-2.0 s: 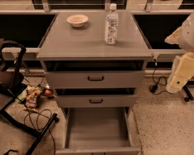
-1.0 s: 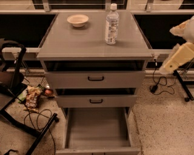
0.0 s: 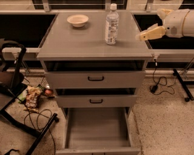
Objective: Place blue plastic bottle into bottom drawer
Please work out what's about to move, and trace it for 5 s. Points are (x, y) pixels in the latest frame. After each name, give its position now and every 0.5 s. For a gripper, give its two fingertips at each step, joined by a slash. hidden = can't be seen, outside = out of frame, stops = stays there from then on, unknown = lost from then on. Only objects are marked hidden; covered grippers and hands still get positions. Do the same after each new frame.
clear plastic water bottle: (112, 26) (112, 26) (112, 26) (112, 26) (112, 26) (112, 26) (112, 26) (112, 26) (111, 26) (113, 23) (120, 28)
robot gripper with yellow fingers: (137, 38)/(158, 12) (134, 38)/(154, 13) (122, 38)/(141, 17) (111, 38)/(129, 20) (106, 36)/(124, 19) (104, 34)/(122, 19) (103, 32)/(117, 20) (105, 30)/(111, 24) (105, 29)/(110, 24) (107, 28)/(113, 20) (113, 34)/(120, 24)

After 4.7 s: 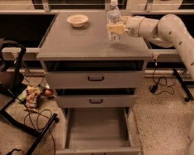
clear plastic water bottle: (114, 22) (123, 30) (132, 38) (136, 69) (135, 87) (133, 94) (128, 101) (122, 110) (117, 113) (115, 115) (109, 118)
robot gripper with yellow fingers: (108, 27)/(114, 19) (116, 37)/(122, 27) (125, 46)/(131, 34) (129, 76)/(134, 63) (129, 93)/(134, 82) (126, 99)/(132, 89) (122, 106)/(128, 96) (117, 115)/(123, 106) (113, 118)/(118, 110) (111, 119)/(116, 111) (106, 122)/(110, 114)

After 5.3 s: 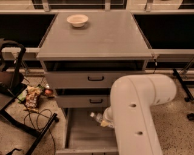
clear plastic water bottle: (104, 121) (99, 126) (97, 131) (97, 131) (97, 131) (97, 131) (97, 129) stops
robot gripper with yellow fingers: (101, 125)/(105, 117) (97, 130)/(100, 123) (95, 136)/(99, 128) (95, 136)/(99, 128) (95, 136)/(99, 128) (95, 138)/(99, 125) (95, 141)/(100, 120) (95, 138)/(101, 115) (97, 131)/(103, 108) (99, 124)/(105, 101) (99, 124)/(105, 101)

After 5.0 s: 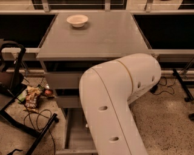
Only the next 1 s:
robot gripper with yellow fingers: (99, 124)/(105, 101) (109, 126)/(112, 113) (116, 128)/(118, 124)

